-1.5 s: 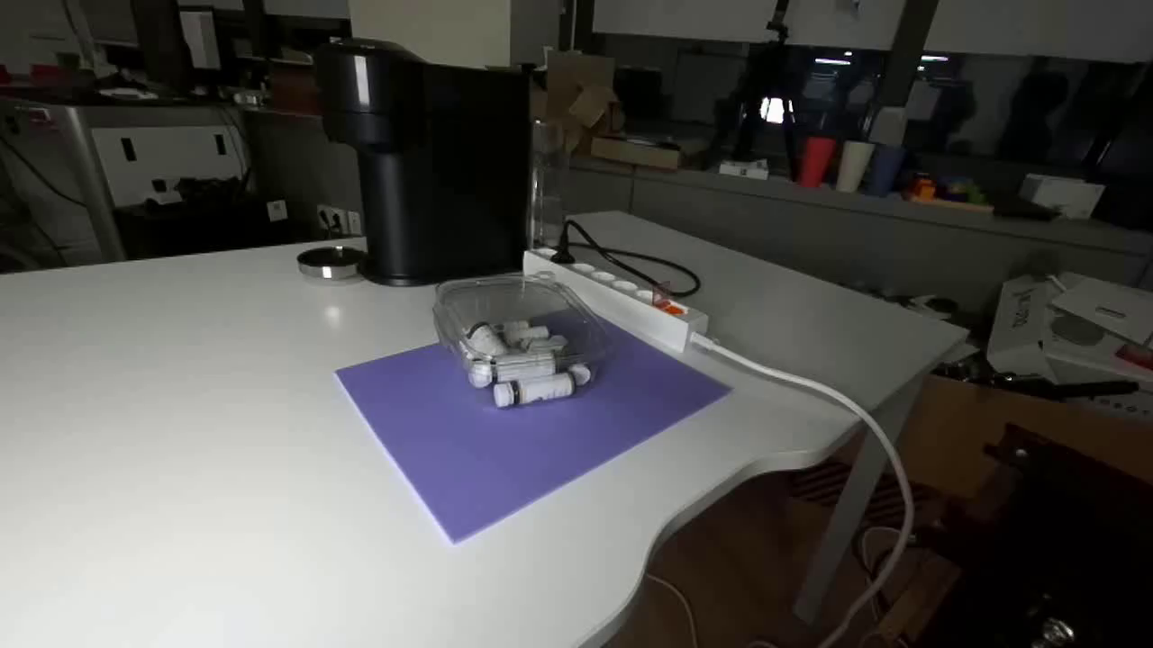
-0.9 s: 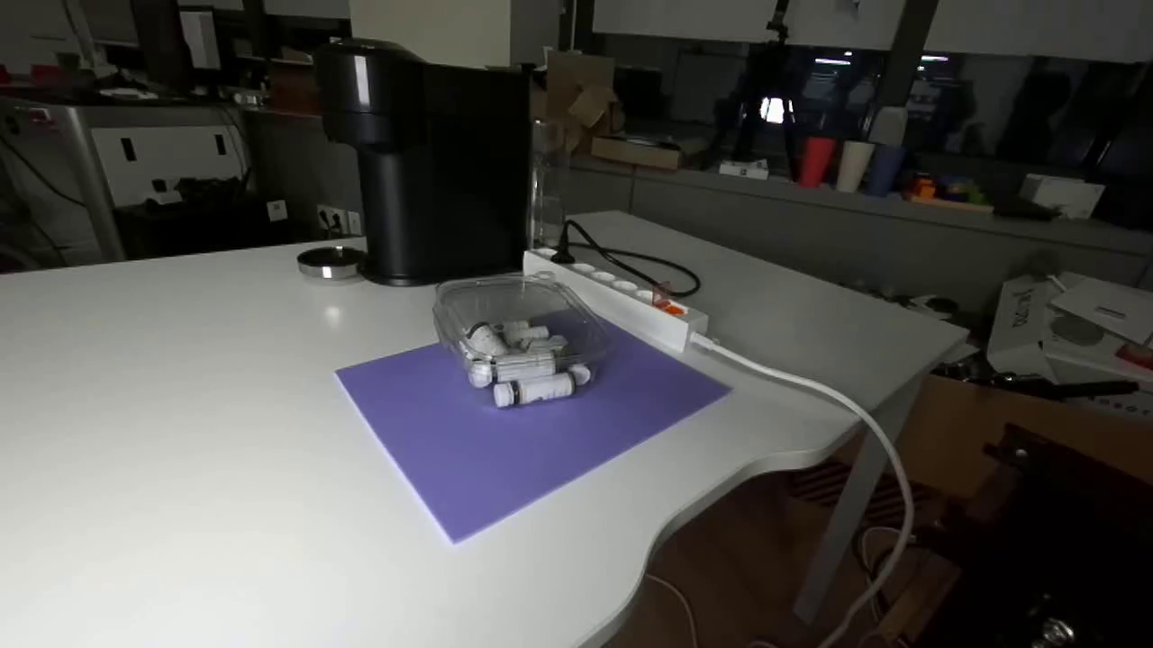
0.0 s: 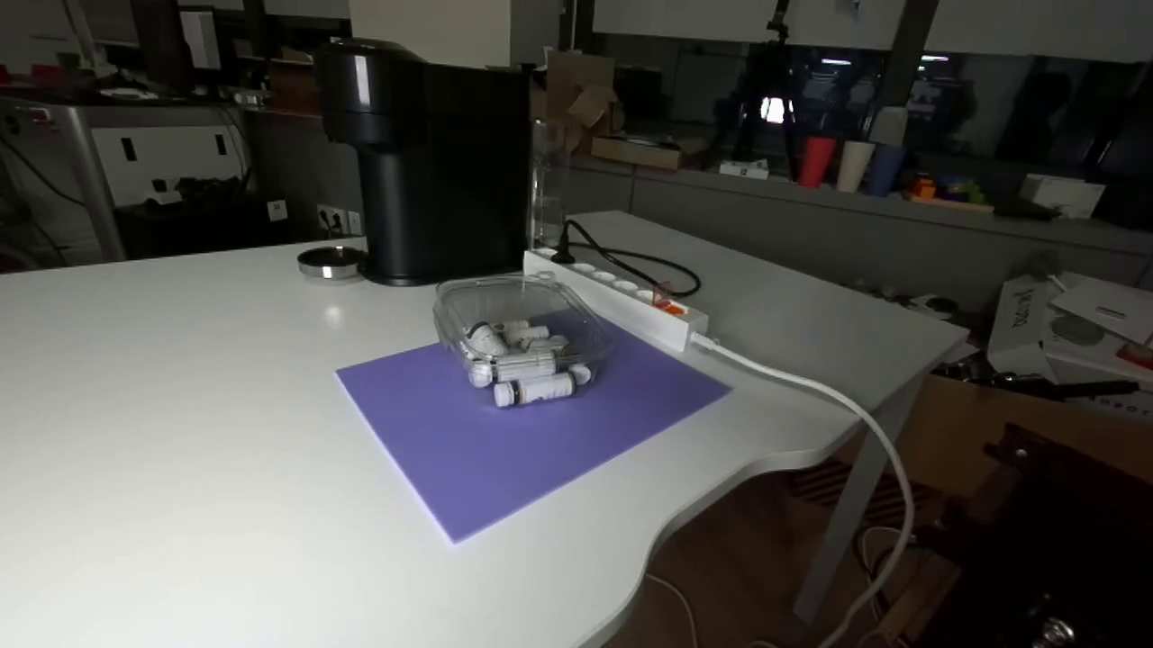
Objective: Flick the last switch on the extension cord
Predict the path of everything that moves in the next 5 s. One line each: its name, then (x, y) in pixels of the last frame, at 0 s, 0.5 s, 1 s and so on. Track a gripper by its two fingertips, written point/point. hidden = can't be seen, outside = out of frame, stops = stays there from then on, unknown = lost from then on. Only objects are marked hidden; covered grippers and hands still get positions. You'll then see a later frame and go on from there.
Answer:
gripper: outside (803, 74)/(718, 74) (815, 96)/(735, 100) (816, 154)/(777, 169) (796, 169)/(763, 186) (731, 194)/(691, 209) (710, 208)/(669, 221) (706, 214)/(665, 227) (705, 245)/(675, 256) (703, 271)/(695, 275) (680, 291)/(680, 291)

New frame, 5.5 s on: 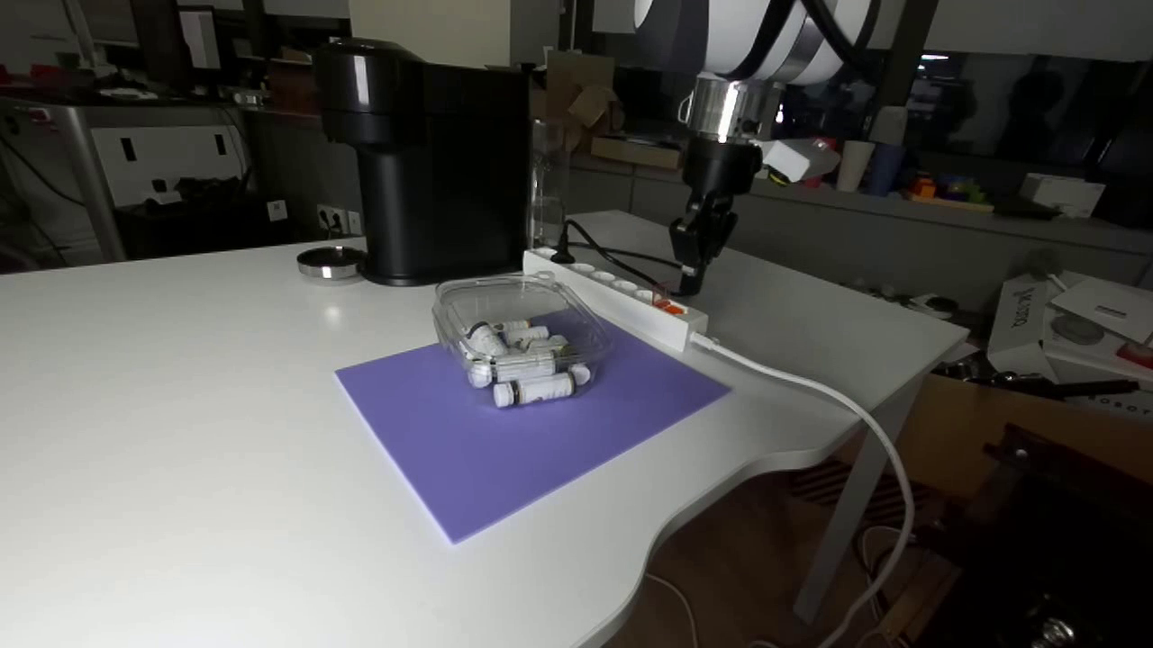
gripper: (689, 291)/(689, 291) (686, 303)/(686, 303) (667, 301)/(666, 301) (664, 297)/(664, 297) (676, 301)/(675, 301) (676, 301)/(675, 301) (663, 302)/(663, 302) (667, 303)/(666, 303) (685, 308)/(684, 308) stops

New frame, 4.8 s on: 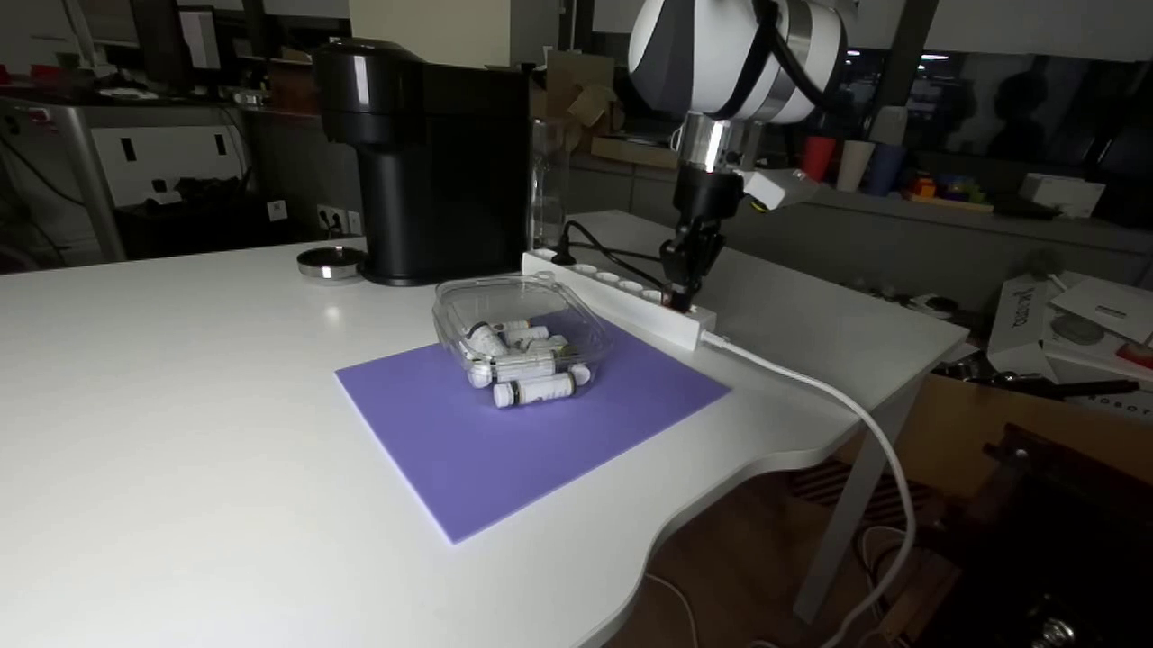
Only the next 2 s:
gripper: (680, 307)/(680, 308) (683, 311)/(682, 311) (673, 310)/(673, 310) (663, 267)/(663, 267) (673, 200)/(672, 200)

